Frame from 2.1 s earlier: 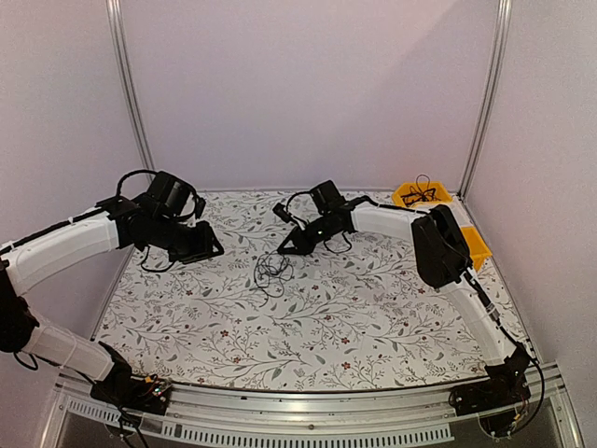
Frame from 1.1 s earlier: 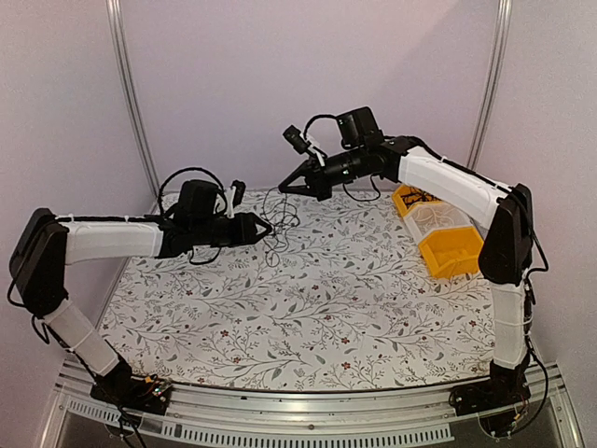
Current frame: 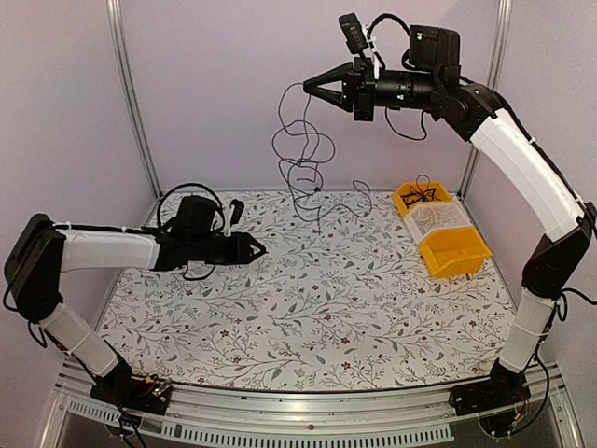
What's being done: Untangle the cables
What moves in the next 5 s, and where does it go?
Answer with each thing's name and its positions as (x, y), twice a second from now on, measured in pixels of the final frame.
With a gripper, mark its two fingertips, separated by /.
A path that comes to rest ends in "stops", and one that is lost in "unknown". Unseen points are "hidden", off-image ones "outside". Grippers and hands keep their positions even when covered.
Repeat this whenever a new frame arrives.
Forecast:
long thin black cable: (304, 152) (289, 191) (292, 216) (287, 177) (308, 154) (366, 84) (423, 133) (422, 133) (447, 162) (455, 188) (462, 203)
short thin black cable: (328, 200) (269, 227) (294, 242) (267, 241) (267, 277) (261, 280) (256, 279) stops
robot's left gripper: (254, 252)/(265, 251) (245, 192)/(262, 195) (270, 179)/(288, 178) (270, 222)/(278, 220) (254, 265)/(264, 263) (238, 275)/(250, 274) (238, 244)/(252, 242) (240, 223)/(254, 221) (247, 223)/(263, 221) stops
robot's right gripper: (306, 88)/(306, 88) (295, 152)/(295, 152) (290, 160)/(290, 160) (300, 85)/(300, 85) (334, 36)/(334, 36) outside (432, 49)/(432, 48) (450, 66)/(450, 66) (469, 86)/(469, 86) (480, 104)/(481, 104) (488, 135)/(489, 135)

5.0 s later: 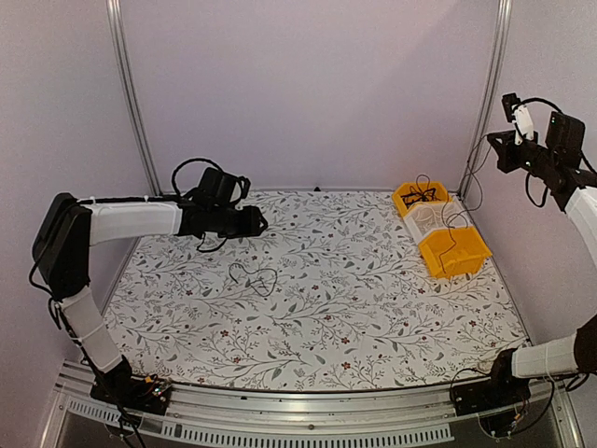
long thin black cable: (463, 204) (468, 197) (466, 203) (466, 217) (465, 237) (459, 243) (450, 241) (451, 246) (451, 250) stops
robot's left gripper: (250, 227)/(265, 225) (252, 231)/(267, 229) (254, 233)/(269, 231) (254, 233)/(269, 231) (254, 233)/(269, 231) (250, 242)/(265, 239) (247, 244)/(262, 241) (246, 244)/(261, 242) (244, 249)/(260, 246) (241, 249)/(257, 247) (238, 248)/(254, 245)
robot's right gripper: (490, 137)/(490, 137) (496, 135)/(496, 135) (498, 130)/(498, 130) (494, 150)/(494, 150) (487, 189)/(487, 189) (471, 214)/(471, 214) (452, 204)/(452, 204) (462, 219)/(462, 219) (468, 235)/(468, 235) (464, 241)/(464, 241) (457, 242)/(460, 239)

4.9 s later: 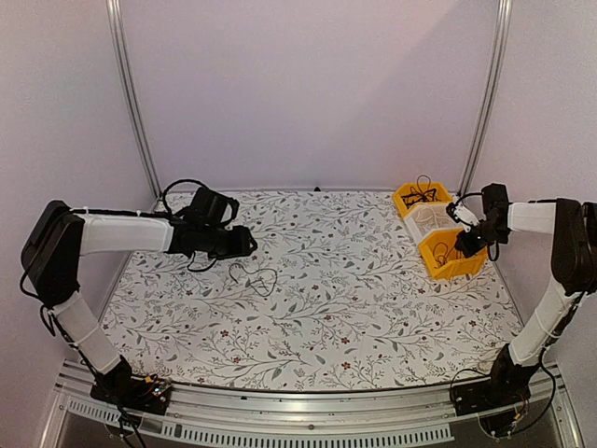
short thin black cable: (256, 279) (256, 279) (257, 278) (271, 267) (286, 253) (294, 253) (302, 253) (319, 233) (390, 214) (432, 218) (452, 235)
robot's left gripper: (240, 248)/(255, 246) (219, 264)/(233, 261) (234, 273)/(237, 272) (255, 229)/(255, 229) (278, 199)/(278, 199) (291, 188)/(291, 188) (292, 186)/(292, 186) (268, 183)/(271, 183) (261, 199)/(273, 199) (278, 203)/(290, 202) (280, 203)/(292, 203)
robot's right gripper: (457, 246)/(458, 246) (455, 213)/(463, 207) (412, 209)/(418, 200) (371, 203)/(376, 191) (325, 211)/(330, 195) (306, 228)/(308, 213) (296, 223)/(297, 222) (323, 216)/(323, 215) (391, 191)/(391, 191) (436, 187)/(437, 187) (467, 221)/(467, 221)

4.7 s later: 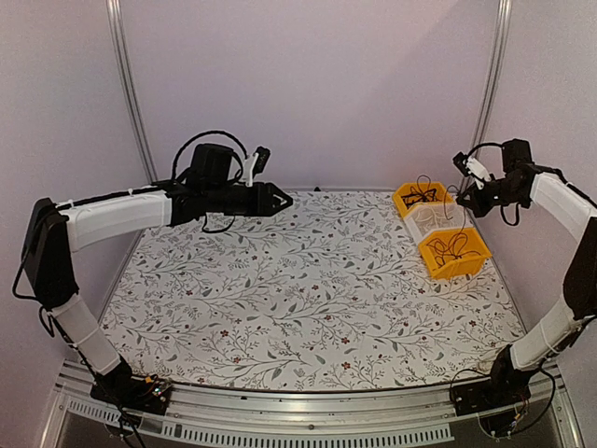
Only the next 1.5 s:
short thin black cable: (451, 222) (453, 245) (452, 248) (451, 250)
robot's left gripper: (280, 203)/(292, 202) (280, 204)/(291, 204) (276, 213)/(287, 212) (262, 220)/(275, 219)
robot's right gripper: (458, 201)/(458, 200) (463, 234)/(463, 234) (461, 249)/(462, 248) (467, 231)/(475, 225)

